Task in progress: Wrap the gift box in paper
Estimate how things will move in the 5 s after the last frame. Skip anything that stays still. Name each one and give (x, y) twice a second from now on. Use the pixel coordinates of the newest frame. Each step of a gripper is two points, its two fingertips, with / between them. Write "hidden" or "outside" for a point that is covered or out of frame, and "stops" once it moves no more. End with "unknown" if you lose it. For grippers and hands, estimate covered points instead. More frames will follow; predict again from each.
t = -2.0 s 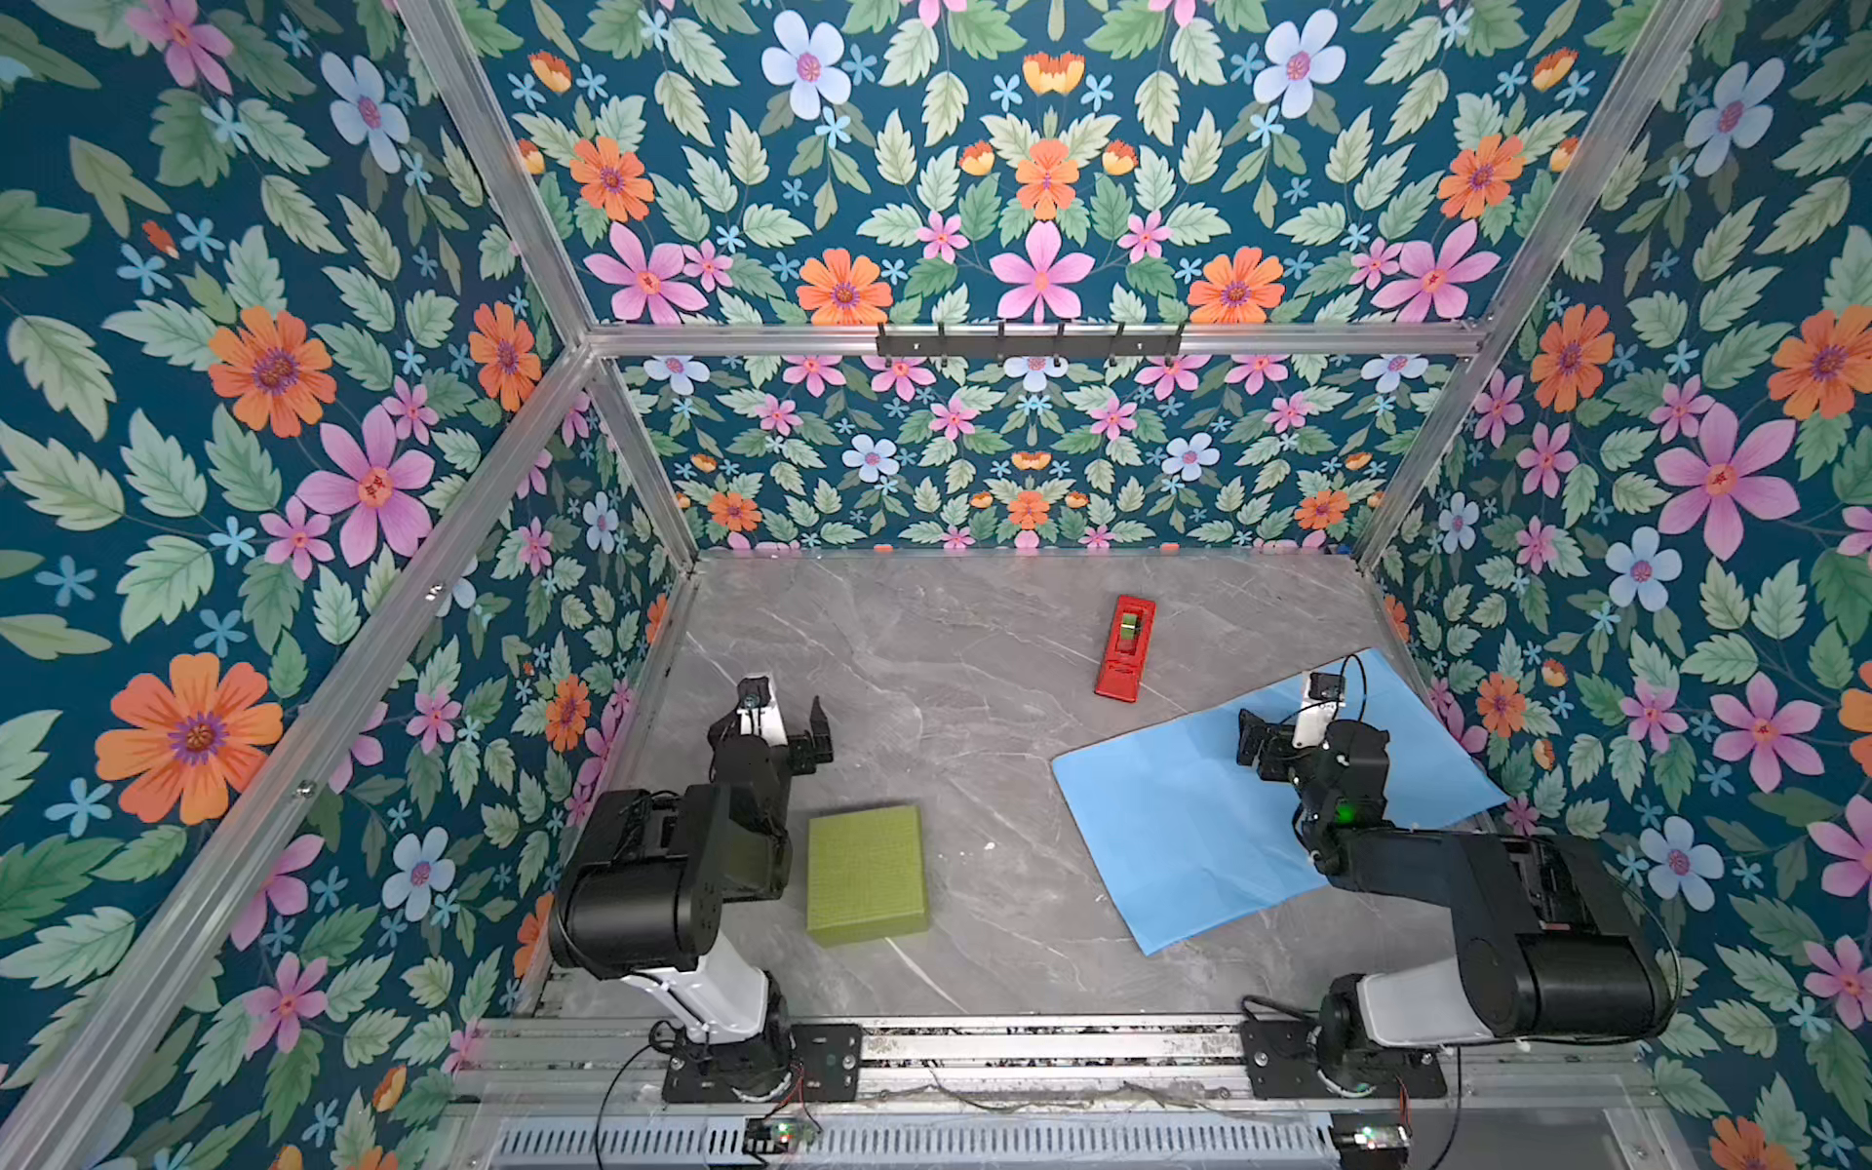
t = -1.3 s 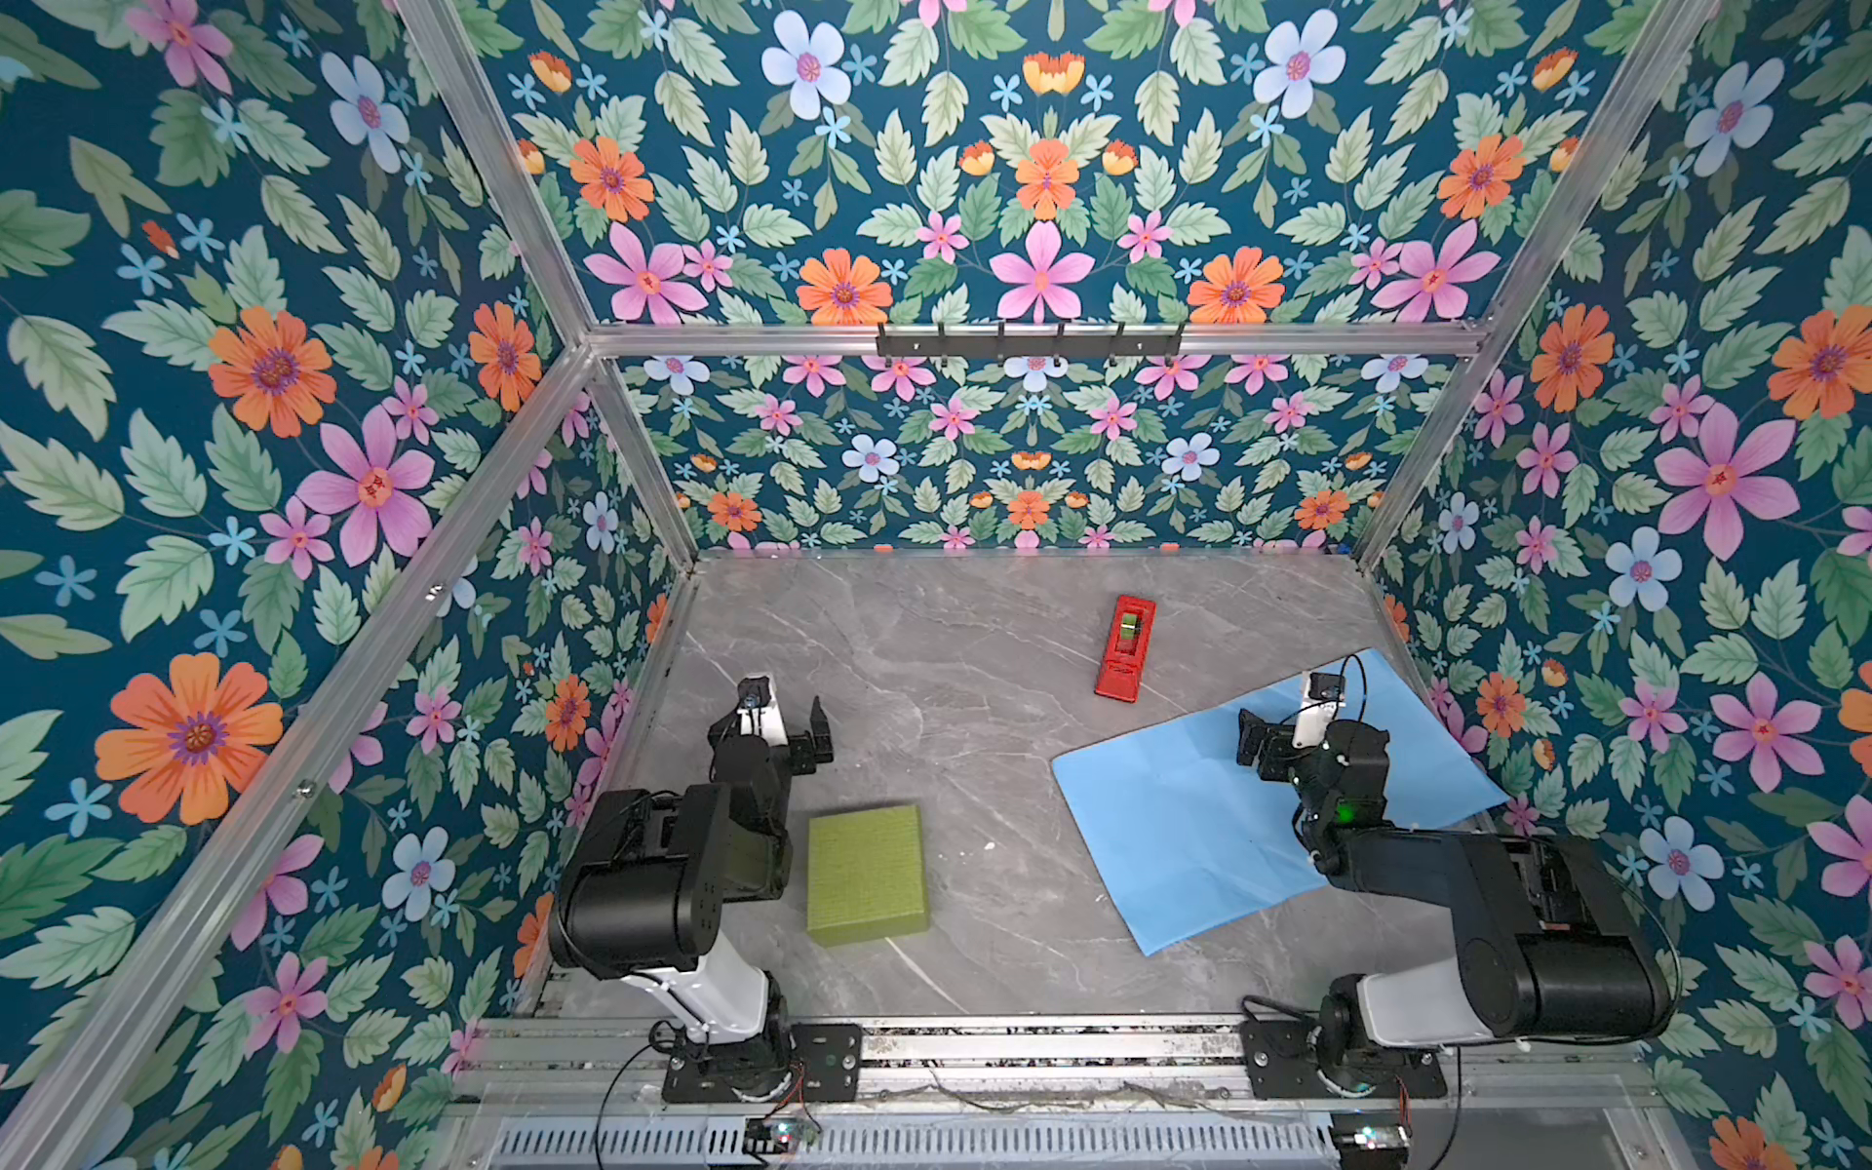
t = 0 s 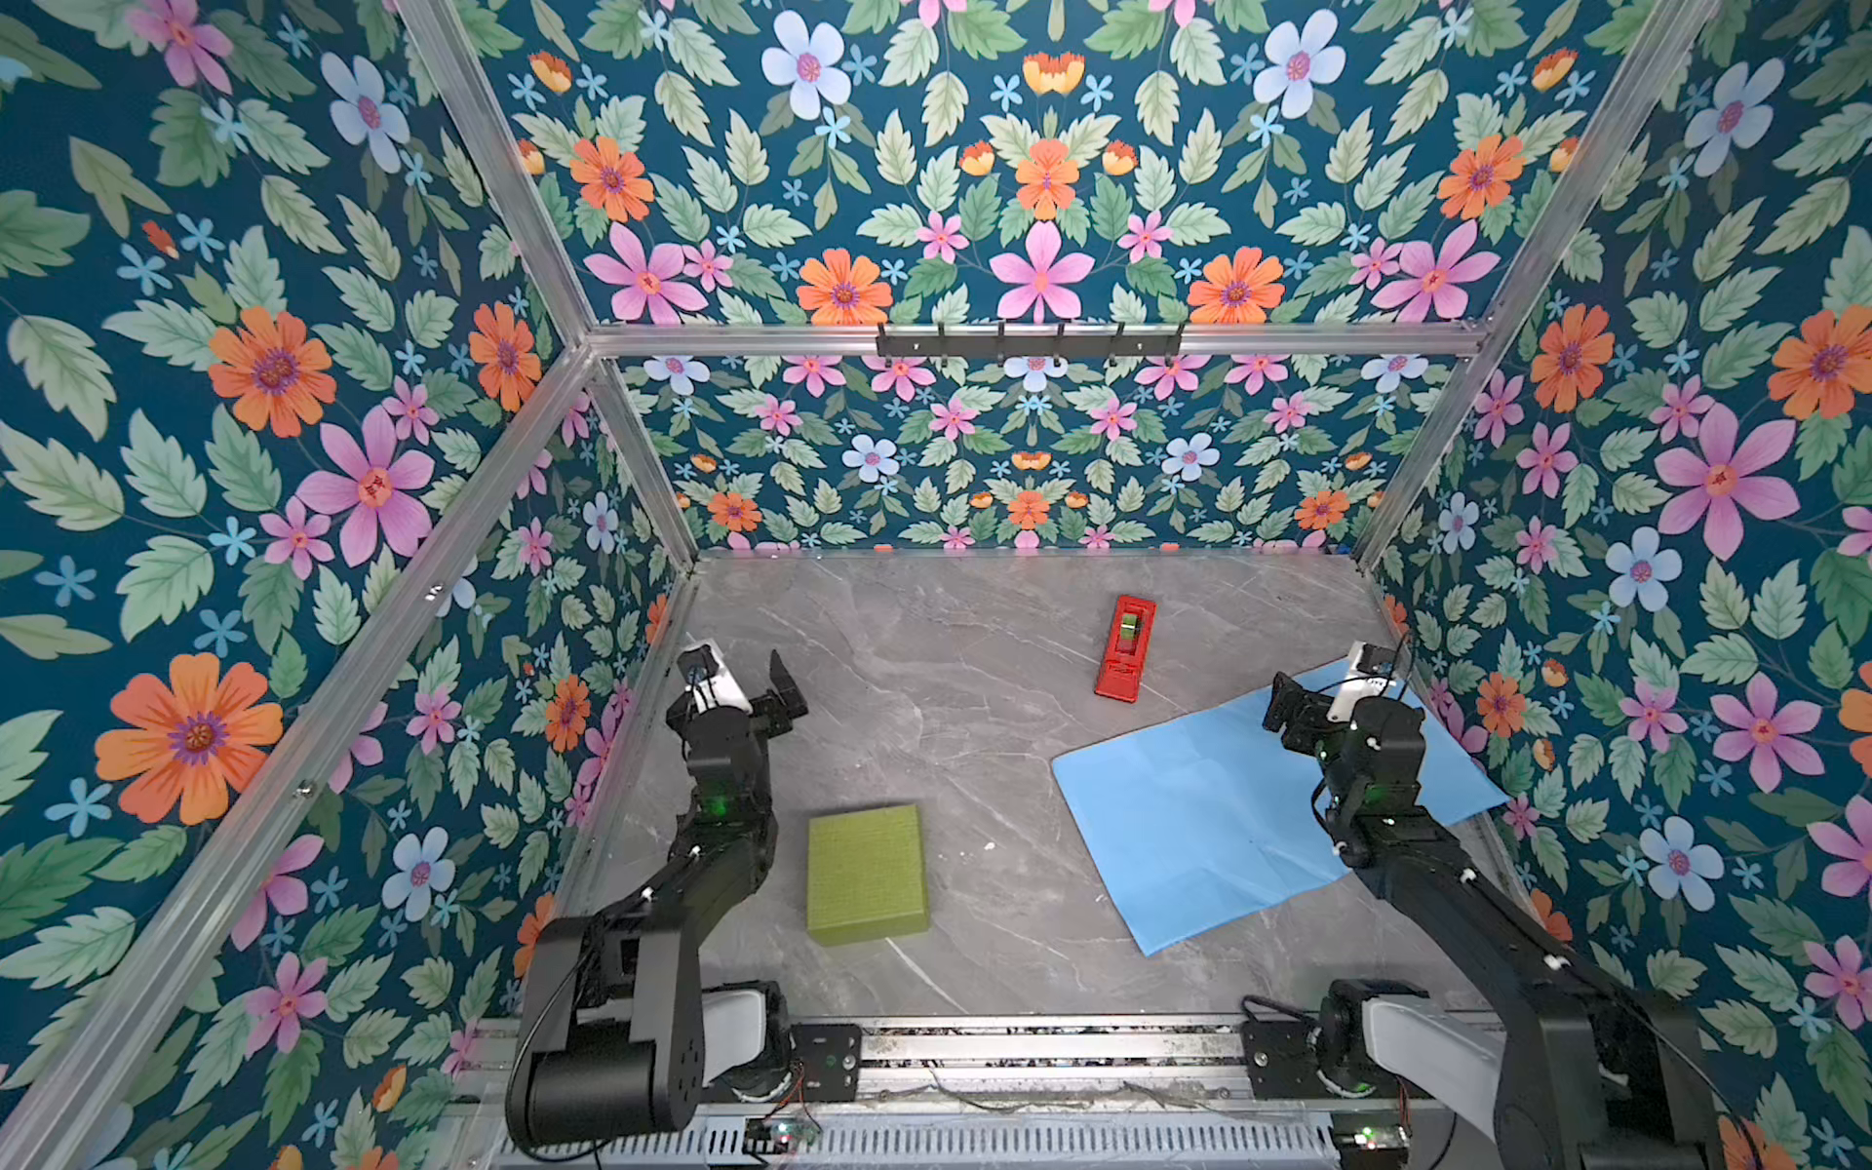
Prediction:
green gift box: (866, 872) (866, 872) (866, 872) (872, 837) (885, 759) (880, 734) stops
blue wrapping paper: (1272, 796) (1272, 796) (1272, 796) (1272, 796) (1272, 796) (1272, 796) (1264, 799) (1224, 815) (1198, 826) (1181, 832) (1164, 839)
robot's left gripper: (700, 680)/(773, 655) (820, 742)/(888, 718) (781, 849)/(845, 803) (823, 860)/(874, 817) (836, 742)/(883, 704) (794, 670)/(844, 631) (849, 693)/(904, 667) (922, 711)/(973, 701) (983, 827)/(1027, 822) (1031, 857)/(1068, 856) (1002, 844)/(1035, 842)
robot's right gripper: (1278, 676)/(1346, 695) (1076, 762)/(1129, 759) (915, 849)/(957, 848) (894, 842)/(924, 849) (911, 721)/(936, 734) (981, 672)/(1022, 689) (1132, 827)/(1180, 838) (1118, 865)/(1152, 875) (1069, 842)/(1094, 854) (1191, 815)/(1220, 836) (1182, 867)/(1211, 886)

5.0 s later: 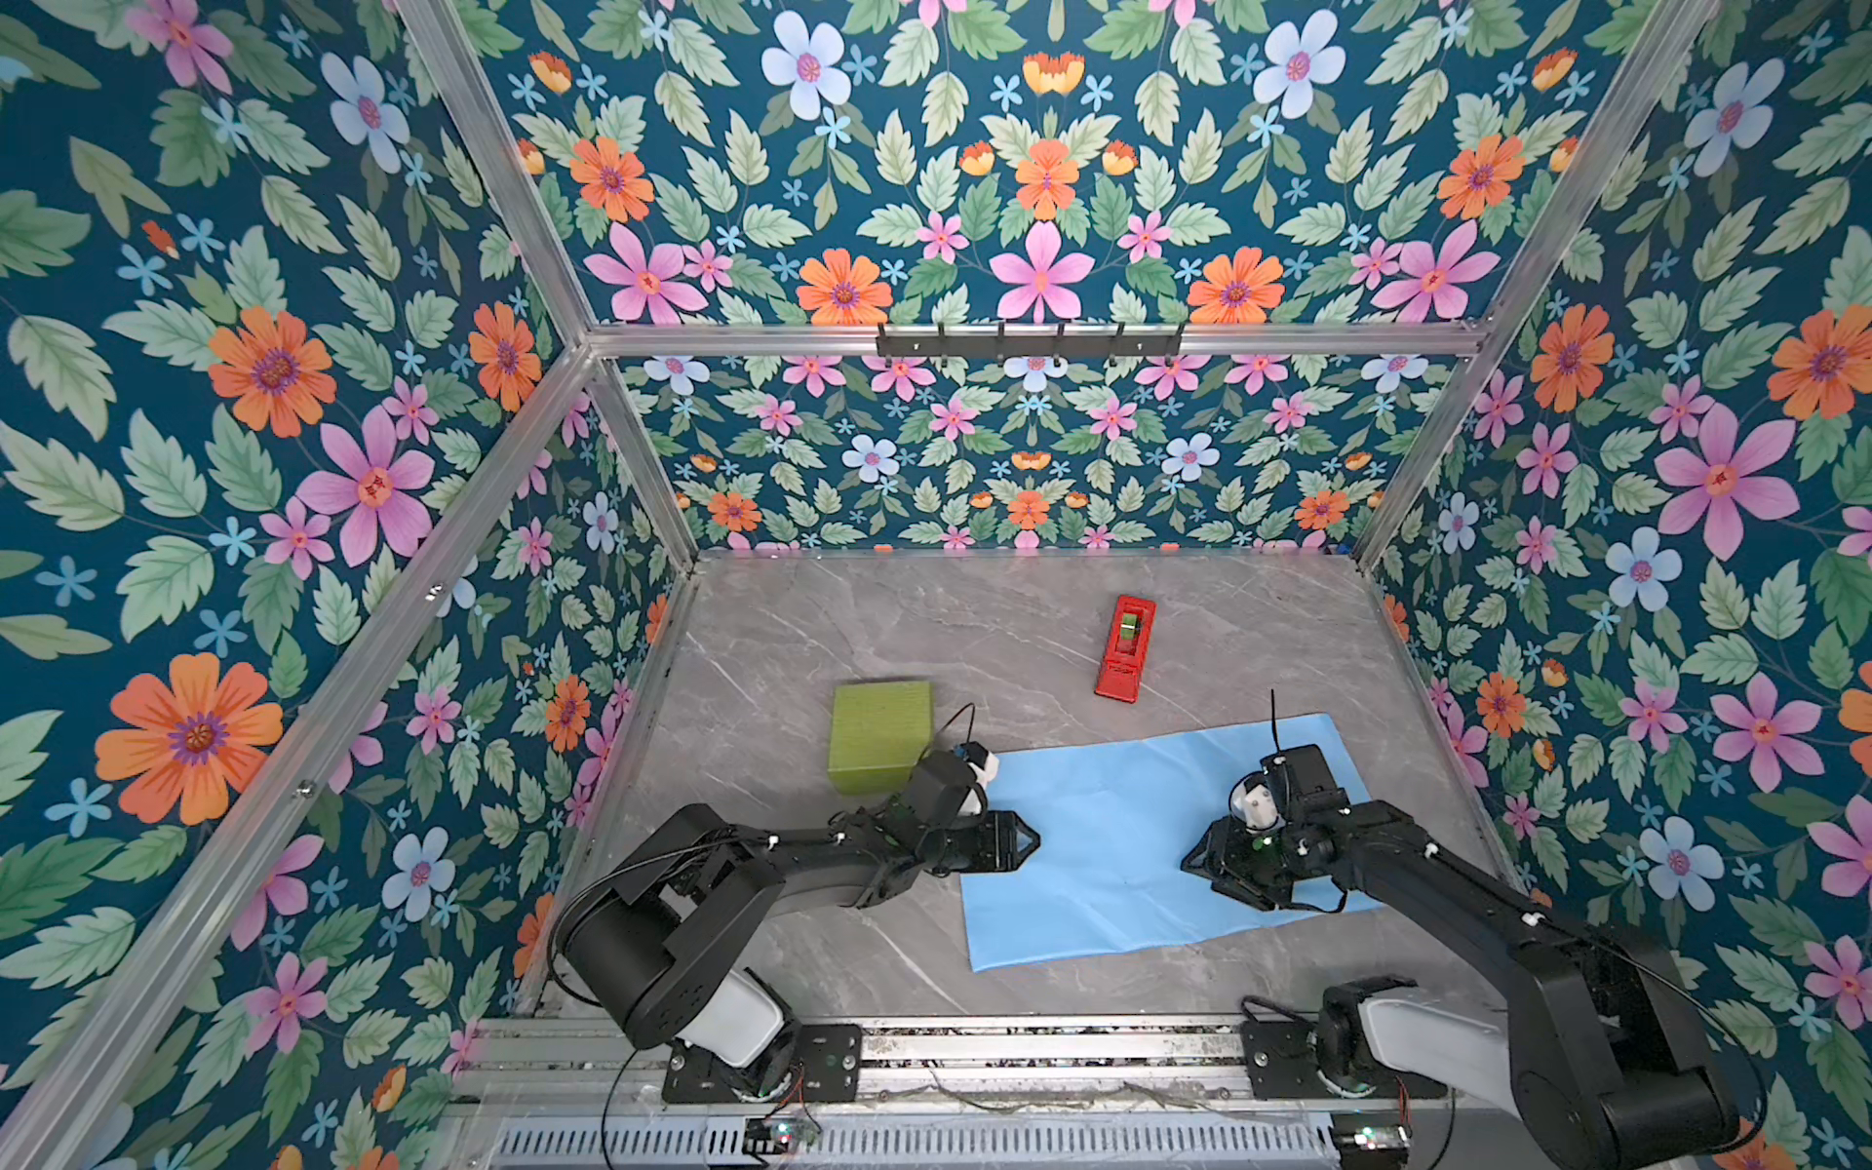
green gift box: (880, 734) (880, 734) (880, 734) (880, 734) (880, 734) (921, 720) (997, 708) (1015, 708) (1079, 758) (1119, 825) (1129, 841)
blue wrapping paper: (1164, 839) (1126, 837) (1109, 842) (1117, 851) stops
robot's left gripper: (1002, 844)/(1035, 842) (943, 824)/(977, 819) (920, 831)/(960, 823) (907, 780)/(960, 774) (819, 752)/(873, 723) (878, 740)/(922, 714) (953, 715)/(996, 697) (977, 710)/(1017, 696) (1038, 750)/(1082, 744) (1082, 849)/(1129, 845) (1079, 848)/(1128, 844)
robot's right gripper: (1182, 867)/(1211, 886) (1119, 873)/(1147, 890) (1118, 857)/(1154, 874) (1140, 866)/(1179, 880) (1028, 767)/(1072, 780) (943, 701)/(976, 715) (1017, 700)/(1048, 716) (1028, 694)/(1058, 711) (1086, 766)/(1118, 781) (1138, 839)/(1172, 853) (1130, 834)/(1169, 848)

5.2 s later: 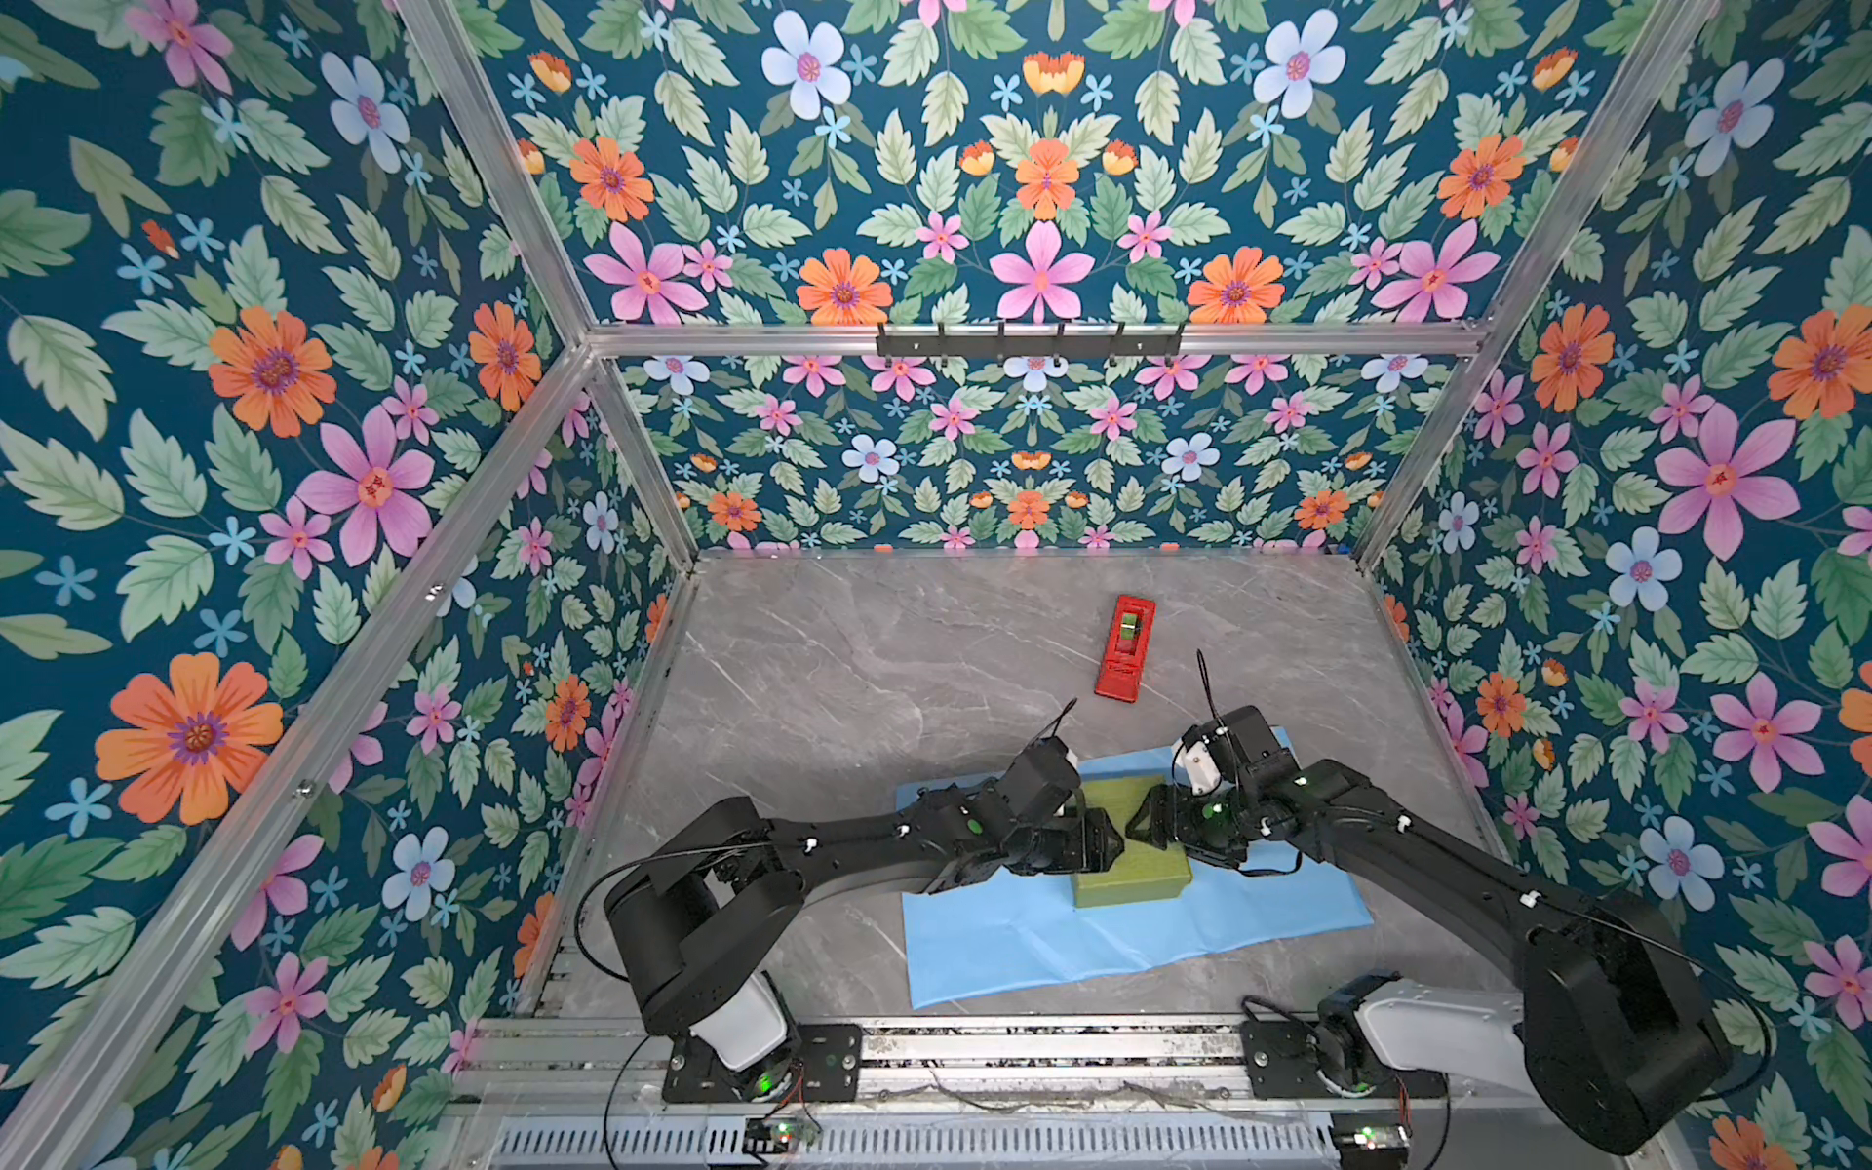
green gift box: (1129, 839) (1128, 842) (1126, 843) (1123, 846) (1123, 851) (1094, 842) (1065, 834) (1057, 827) stops
blue wrapping paper: (1123, 863) (1123, 863) (1121, 863) (1115, 864) (1120, 872) (1094, 861) (1068, 851) (1060, 847) stops
robot's left gripper: (1076, 852)/(1126, 849) (1046, 839)/(1106, 833) (963, 841)/(1010, 823) (923, 782)/(966, 765) (951, 837)/(993, 827) (953, 870)/(983, 860) (909, 814)/(934, 803) (885, 814)/(918, 798) (870, 816)/(916, 794) (950, 806)/(1012, 809) (993, 810)/(1035, 806)
robot's right gripper: (1125, 831)/(1169, 845) (1155, 797)/(1209, 819) (1207, 794)/(1251, 828) (1182, 812)/(1217, 845) (1210, 795)/(1257, 825) (1209, 796)/(1258, 824) (1197, 783)/(1240, 812) (1177, 810)/(1214, 835) (1171, 776)/(1206, 799) (1173, 777)/(1208, 797) (1178, 808)/(1214, 829)

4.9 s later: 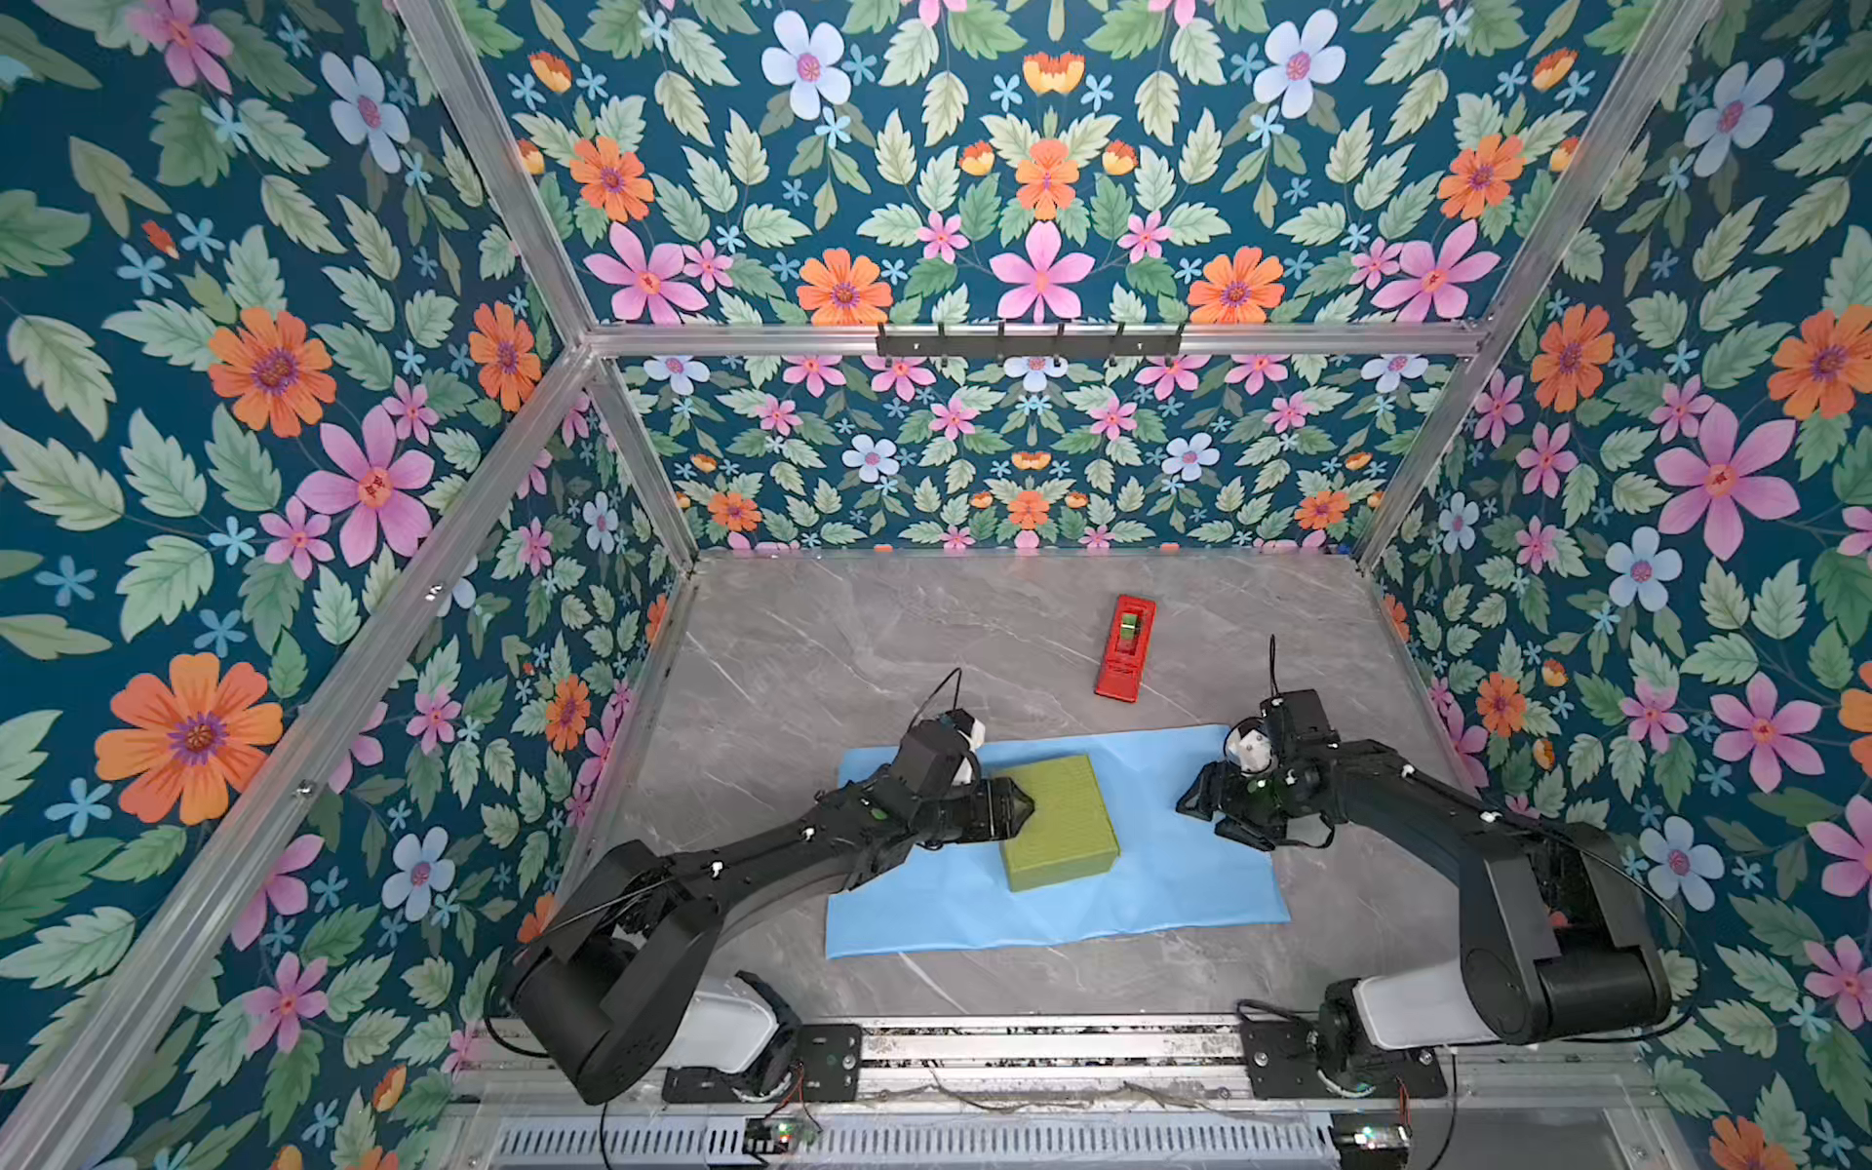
robot's left gripper: (989, 811)/(1033, 807) (1003, 801)/(1041, 797) (936, 798)/(972, 787) (960, 817)/(983, 811) (985, 807)/(1006, 802) (982, 808)/(1003, 803) (980, 810)/(1002, 805) (983, 815)/(1005, 810) (983, 816)/(1007, 809) (954, 800)/(1001, 789) (936, 776)/(991, 768)
robot's right gripper: (1177, 807)/(1213, 828) (1179, 809)/(1216, 830) (1165, 808)/(1197, 822) (1119, 834)/(1145, 843) (1113, 835)/(1137, 843) (1109, 825)/(1133, 833) (1108, 817)/(1132, 824) (1111, 817)/(1134, 824) (1113, 814)/(1138, 821) (1156, 802)/(1202, 816) (1220, 848)/(1290, 887)

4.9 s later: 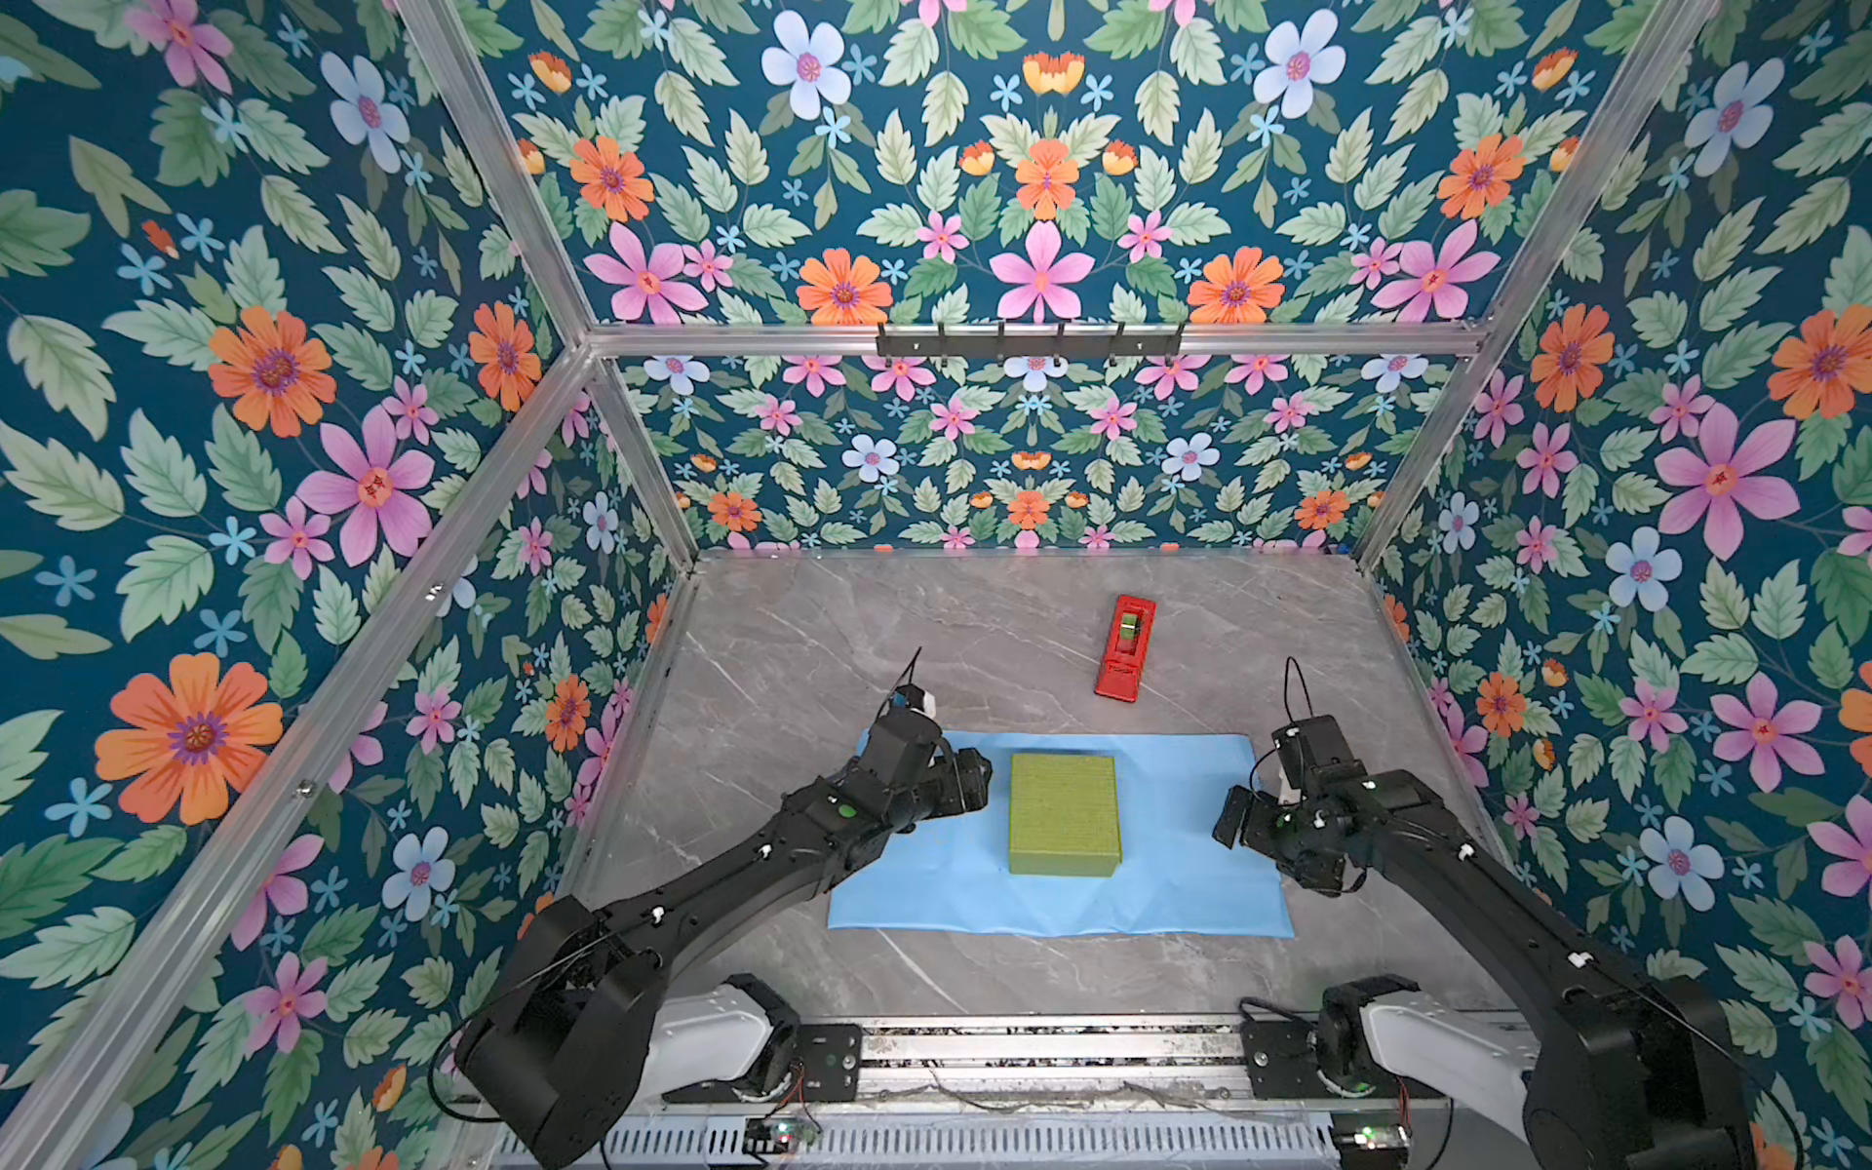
blue wrapping paper: (1059, 834) (1059, 834) (1059, 834) (1056, 834) (1056, 831) (1054, 831) (1027, 828) (1005, 825) stops
robot's left gripper: (936, 777)/(990, 768) (940, 777)/(994, 770) (943, 780)/(997, 774) (946, 776)/(1000, 769) (949, 769)/(1002, 761) (950, 774)/(1002, 764) (987, 763)/(1036, 752) (1060, 764)/(1097, 755) (1096, 775)/(1110, 772) (1082, 785)/(1083, 785) (1065, 787)/(1066, 787)
robot's right gripper: (1214, 833)/(1284, 868) (1230, 886)/(1296, 935) (1218, 874)/(1268, 915) (1213, 846)/(1257, 880) (1226, 849)/(1258, 875) (1247, 860)/(1248, 860) (1185, 840)/(1186, 840) (1111, 846)/(1112, 846) (1089, 850)/(1090, 850) (1076, 846)/(1109, 837) (1116, 797)/(1170, 809)

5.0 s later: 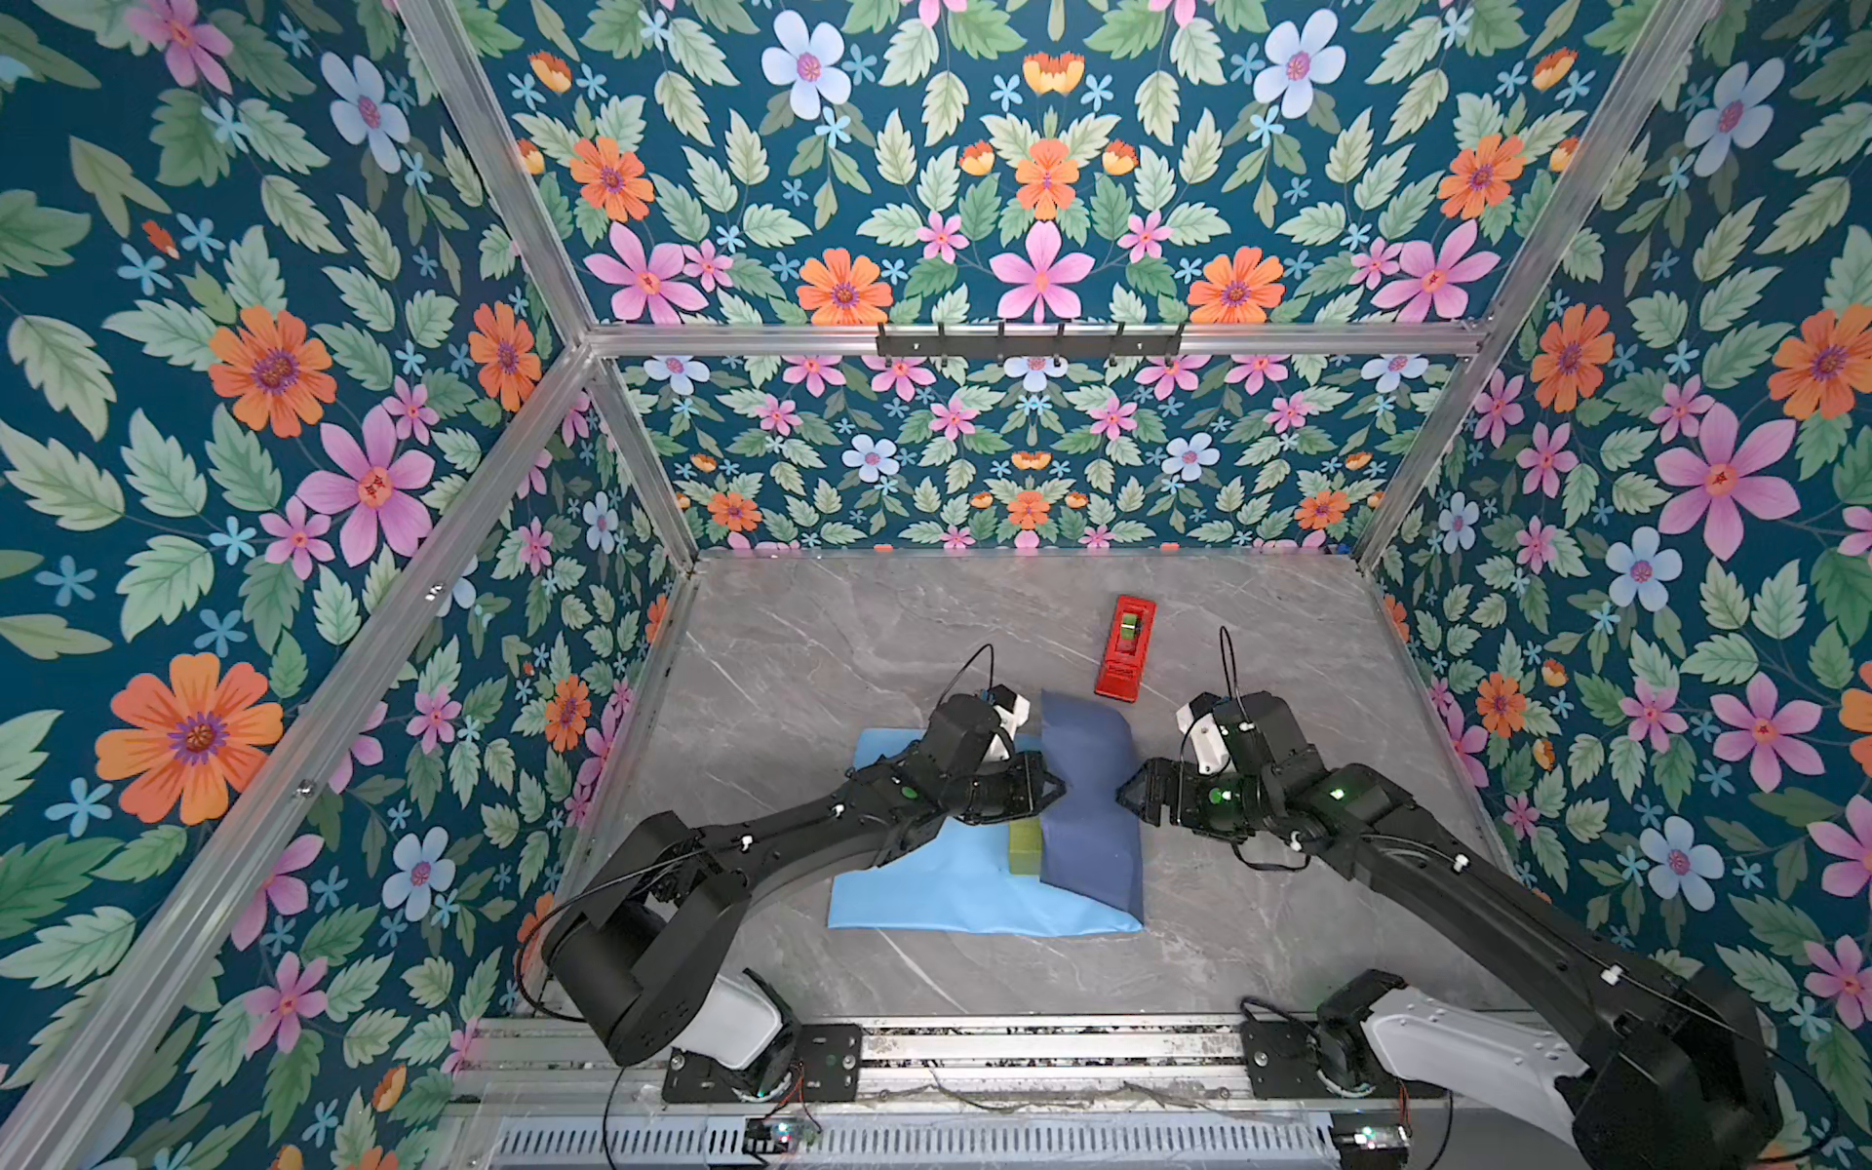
robot's left gripper: (1065, 788)/(1065, 788) (1052, 789)/(1053, 789) (1041, 794)/(1042, 794) (1035, 798)/(1035, 798) (1032, 799)/(1033, 799) (993, 792)/(1035, 784) (1009, 802)/(1042, 796) stops
robot's right gripper: (1117, 796)/(1170, 810) (1098, 787)/(1154, 805) (1084, 786)/(1139, 803) (1078, 782)/(1132, 798) (1077, 792)/(1129, 807) (1076, 794)/(1127, 809) (1074, 793)/(1124, 806) (1077, 784)/(1129, 796) (1088, 793)/(1138, 804) (1082, 795)/(1128, 807) (1066, 795)/(1115, 805)

